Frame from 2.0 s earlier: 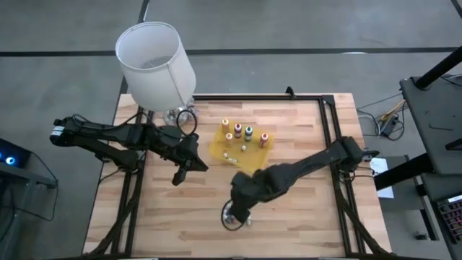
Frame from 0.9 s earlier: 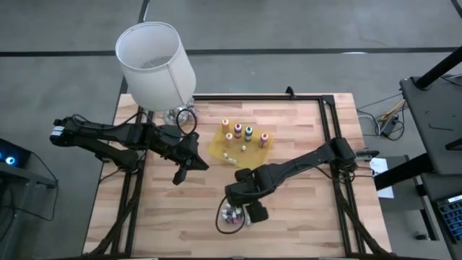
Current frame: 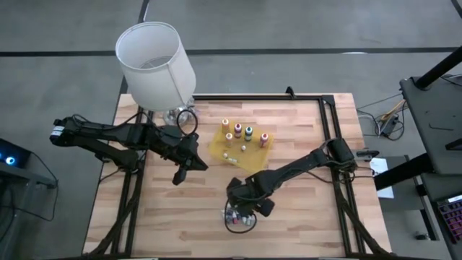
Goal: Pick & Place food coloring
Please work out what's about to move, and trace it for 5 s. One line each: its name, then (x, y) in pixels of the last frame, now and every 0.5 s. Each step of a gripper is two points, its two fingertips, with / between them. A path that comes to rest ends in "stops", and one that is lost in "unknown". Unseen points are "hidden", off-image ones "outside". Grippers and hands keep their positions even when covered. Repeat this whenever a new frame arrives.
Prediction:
small blue food coloring bottle: hidden (238, 211) (238, 211) (238, 211) (238, 211) (238, 210) hidden hidden hidden hidden (230, 173)
robot's left gripper: (207, 169)/(207, 169) (208, 168)/(208, 168) (208, 167)/(208, 167) (208, 167)/(208, 167) (208, 166)/(208, 166) (209, 165)/(209, 165) (210, 165)/(210, 165) (212, 158)/(211, 164) (222, 160)/(219, 168) (224, 171)/(220, 179) (228, 171)/(224, 179)
robot's right gripper: (249, 206)/(240, 200) (253, 204)/(244, 198) (252, 204)/(244, 199) (252, 205)/(247, 202) (251, 205)/(249, 203) (246, 200)/(244, 198) (235, 196)/(234, 193) (232, 182)/(233, 179) stops

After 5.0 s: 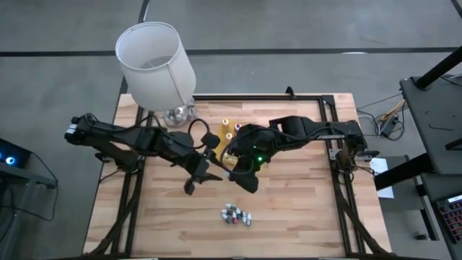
small blue food coloring bottle: (230, 173) (228, 174) (227, 174) (226, 174) (226, 174) (225, 174) (224, 170) (221, 154) (217, 142) hidden hidden
robot's left gripper: (228, 171)/(224, 179) (230, 172)/(226, 180) (232, 173)/(228, 181) (232, 171)/(228, 178) (231, 174)/(229, 176) (230, 174)/(229, 176) (227, 169)/(226, 171) (225, 151)/(224, 153) (216, 141)/(216, 142) (218, 145)/(218, 147) (219, 145)/(220, 146)
robot's right gripper: (231, 180)/(231, 177) (231, 179)/(231, 177) (230, 179)/(231, 176) (230, 179)/(231, 176) (230, 179)/(231, 176) (228, 181)/(230, 174) (241, 183)/(243, 174) (260, 179)/(262, 168) (268, 162)/(271, 151) (276, 154)/(279, 143) (279, 151)/(283, 140)

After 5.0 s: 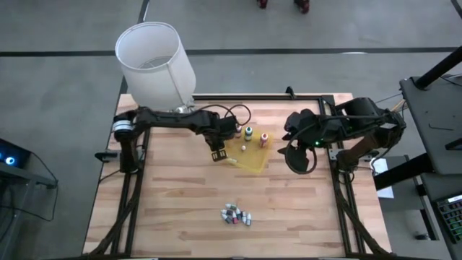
robot's left gripper: (219, 145)/(220, 146) (221, 146)/(221, 147) (220, 146)/(220, 148) (218, 148)/(218, 150) (215, 149)/(215, 151) (213, 151)/(214, 152) (214, 150)/(215, 153) (214, 149)/(215, 153) (216, 146)/(217, 150) (219, 160)/(219, 165) (207, 164)/(207, 170)
robot's right gripper: (279, 151)/(283, 140) (279, 151)/(283, 140) (279, 151)/(283, 140) (279, 151)/(283, 140) (279, 151)/(283, 140) (279, 151)/(283, 140) (279, 151)/(283, 140) (279, 151)/(283, 140) (279, 151)/(283, 140) (276, 160)/(279, 148) (263, 192)/(264, 180)

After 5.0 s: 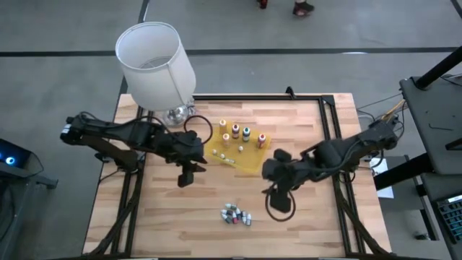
robot's left gripper: (207, 164)/(207, 170) (202, 173)/(201, 178) (203, 179)/(202, 185) (206, 179)/(205, 185) (206, 179)/(205, 184) (208, 184)/(207, 189) (214, 191)/(213, 196) (210, 188)/(209, 193) (206, 182)/(204, 187) (204, 176)/(203, 182) (204, 176)/(203, 181)
robot's right gripper: (263, 192)/(264, 180) (256, 211)/(258, 200) (253, 228)/(255, 218) (242, 230)/(251, 225) (249, 214)/(259, 210) (250, 218)/(258, 211) (241, 227)/(246, 216) (236, 215)/(239, 204) (231, 212)/(234, 201) stops

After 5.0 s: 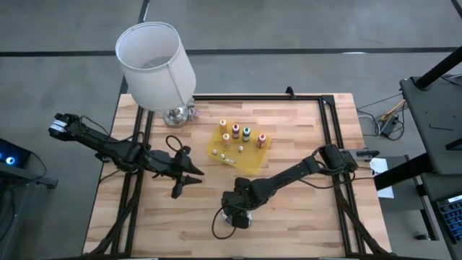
small green food coloring bottle: hidden hidden hidden hidden (224, 194) (224, 181) (225, 174) stops
robot's left gripper: (204, 176)/(203, 181) (204, 175)/(204, 180) (204, 173)/(204, 179) (205, 173)/(205, 178) (207, 175)/(206, 181) (207, 170)/(206, 176) (215, 168)/(214, 178) (225, 166)/(224, 177) (225, 170)/(224, 178) stops
robot's right gripper: (233, 211)/(234, 200) (233, 211)/(234, 201) (233, 209)/(234, 201) (233, 209)/(234, 205) (230, 204)/(230, 201) (227, 182)/(228, 179) (229, 177)/(230, 174) stops

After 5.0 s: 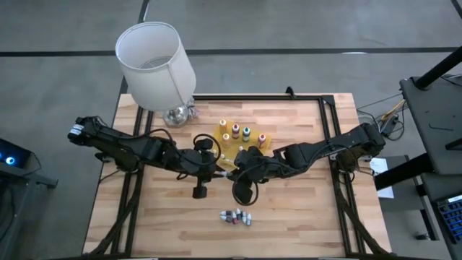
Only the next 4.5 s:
small green food coloring bottle: (226, 173) (221, 168) (218, 162) (219, 155) hidden hidden hidden hidden hidden hidden
robot's left gripper: (225, 173)/(224, 175) (224, 171)/(224, 173) (214, 156)/(214, 158) (216, 150)/(216, 151) (232, 150)/(233, 151) (232, 144)/(232, 145) (231, 149)/(231, 150) (232, 149)/(232, 151) stops
robot's right gripper: (229, 177)/(230, 174) (228, 179)/(231, 170) (250, 154)/(255, 145) (274, 139)/(279, 130) (283, 141)/(287, 131) stops

